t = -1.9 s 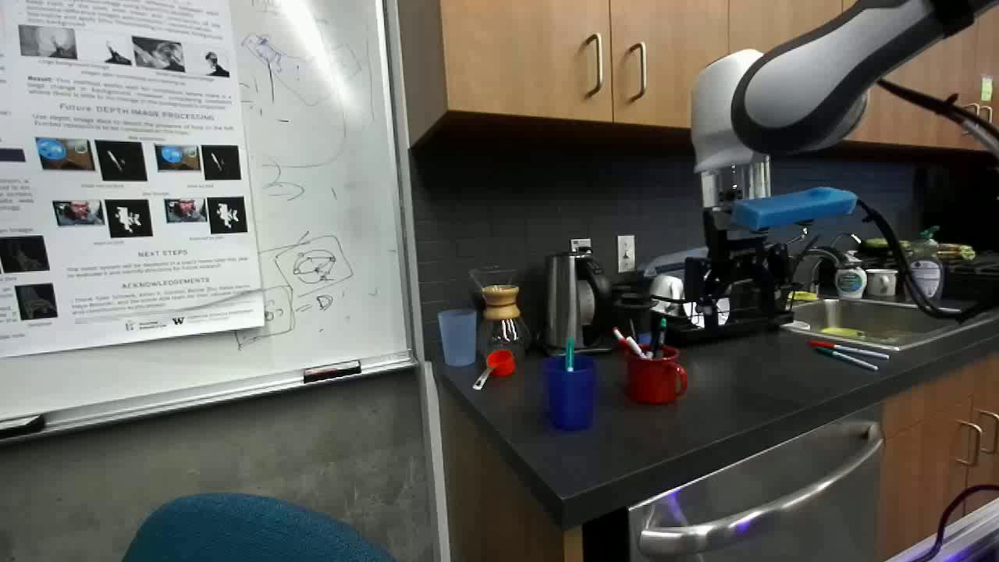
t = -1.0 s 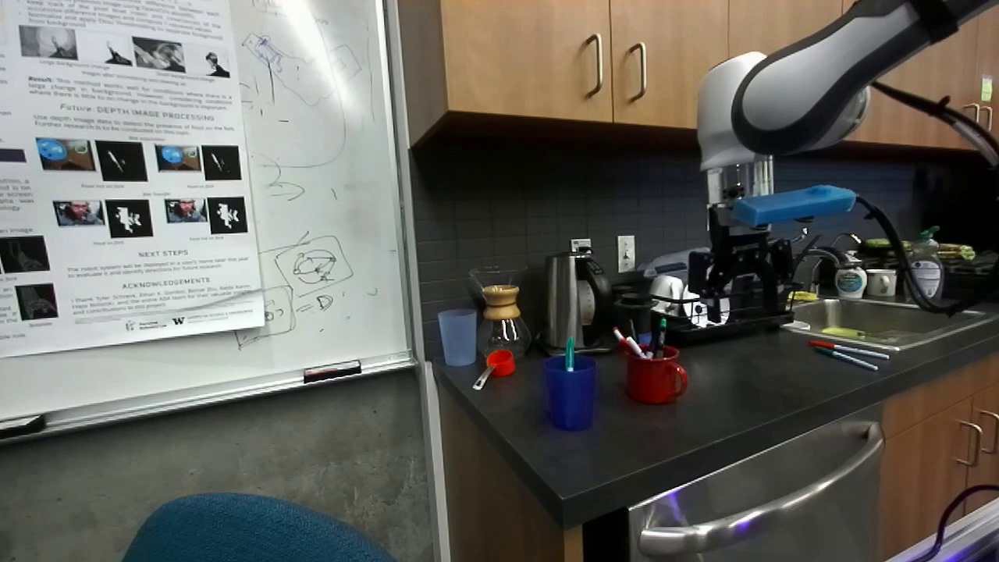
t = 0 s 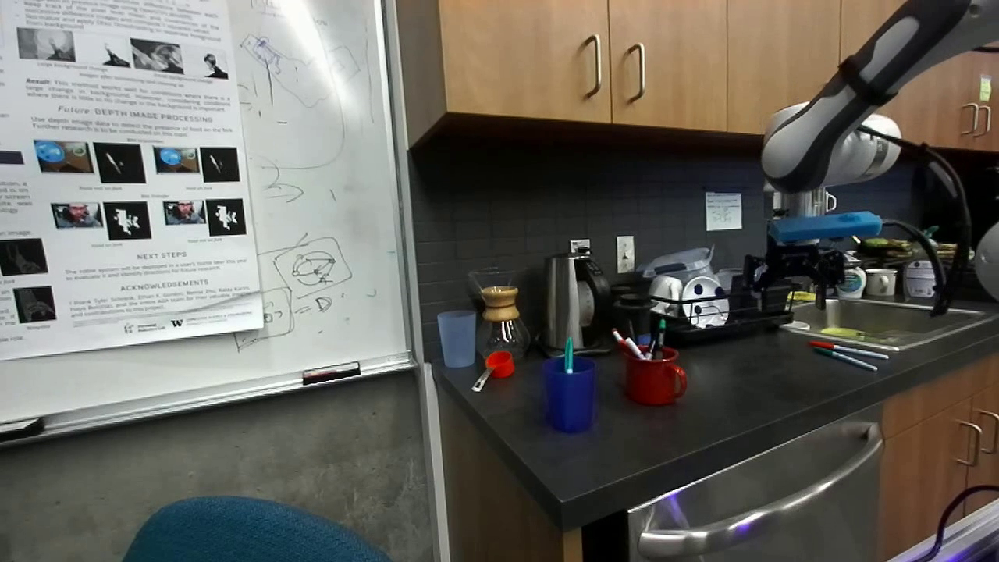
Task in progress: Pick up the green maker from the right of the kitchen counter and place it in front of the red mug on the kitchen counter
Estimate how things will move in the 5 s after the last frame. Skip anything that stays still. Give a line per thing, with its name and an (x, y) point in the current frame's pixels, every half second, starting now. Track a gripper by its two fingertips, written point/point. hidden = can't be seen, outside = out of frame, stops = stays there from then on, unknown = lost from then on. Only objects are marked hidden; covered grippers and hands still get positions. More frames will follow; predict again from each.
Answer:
gripper: (817, 309)/(764, 312) (815, 309)/(762, 312) (838, 304)/(788, 311) (860, 314)/(813, 321) (860, 320)/(815, 327) (866, 329)/(821, 337) (876, 346)/(830, 353) (871, 360)/(827, 365) (862, 360)/(825, 364) (840, 360)/(827, 362) (835, 360)/(830, 361)

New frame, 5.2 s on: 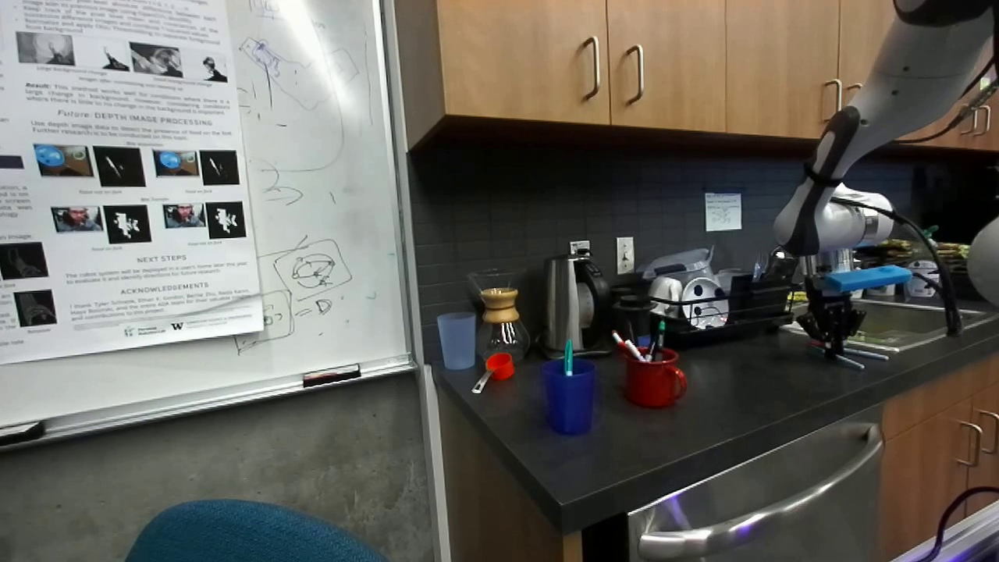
green marker: (835, 356) (831, 327) (830, 322) (830, 322) (796, 296) (751, 267) (720, 262) (713, 276) (720, 298) (723, 319) (720, 327)
gripper: (838, 357)/(833, 358) (835, 329)/(830, 330) (833, 325)/(828, 326) (833, 325)/(828, 326) (798, 301)/(794, 303) (749, 266)/(746, 268) (715, 262)/(714, 264) (712, 279)/(713, 281) (724, 301)/(726, 303) (726, 325)/(729, 328) (724, 327)/(727, 330)

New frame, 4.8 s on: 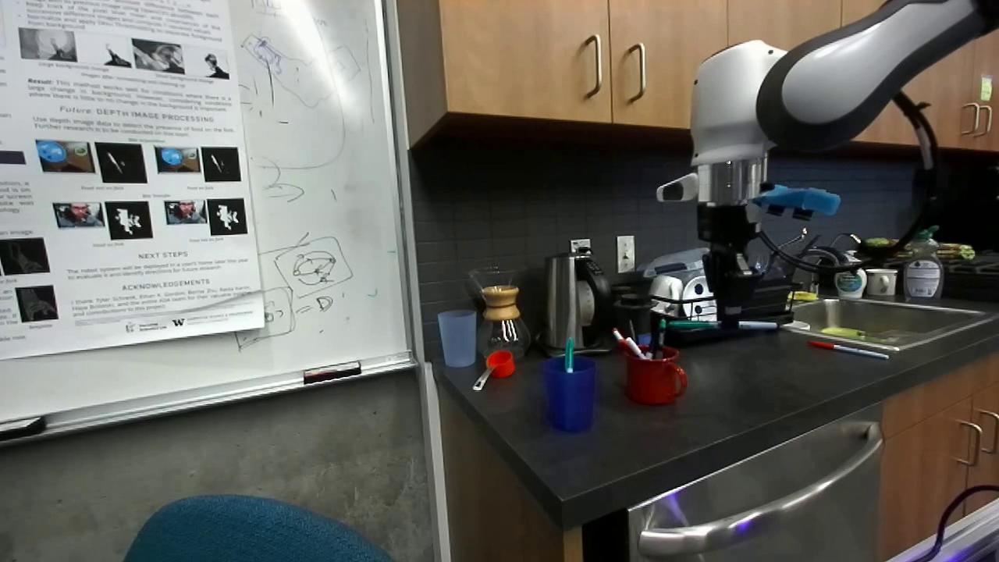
green marker: (721, 325) (719, 330) (686, 362) (660, 385) (652, 397) (654, 404) (654, 417) stops
gripper: (724, 327)/(728, 330) (723, 330)/(726, 333) (690, 363)/(694, 366) (660, 388)/(662, 392) (654, 397)/(656, 401) (657, 406)/(659, 409) (658, 408)/(660, 415) (654, 397)/(662, 418) (649, 370)/(658, 396) (676, 323)/(681, 344) (719, 280)/(711, 295)

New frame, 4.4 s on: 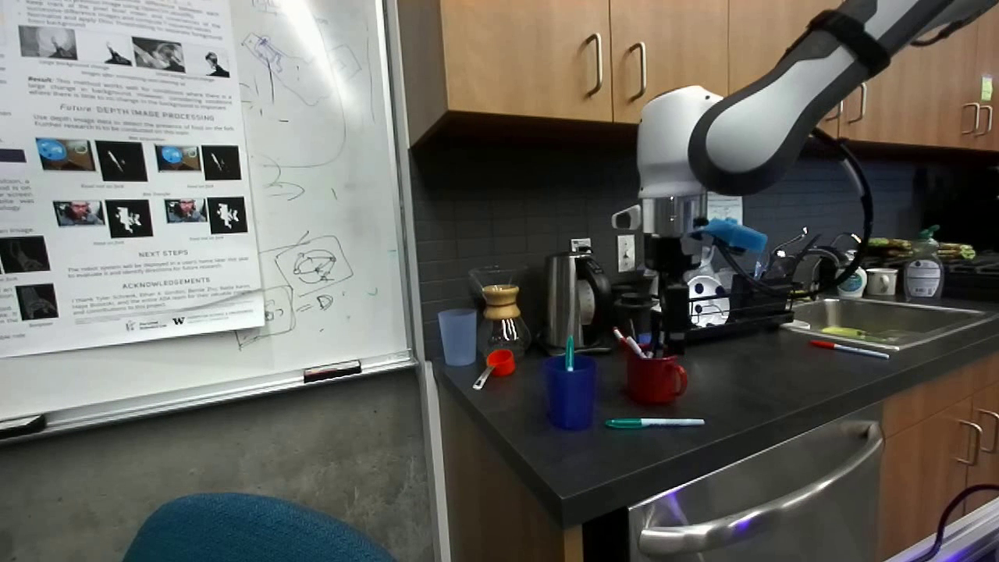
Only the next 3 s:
gripper: (668, 333)/(674, 355) (710, 288)/(705, 303) (749, 259)/(727, 270) (764, 250)/(736, 261) stops

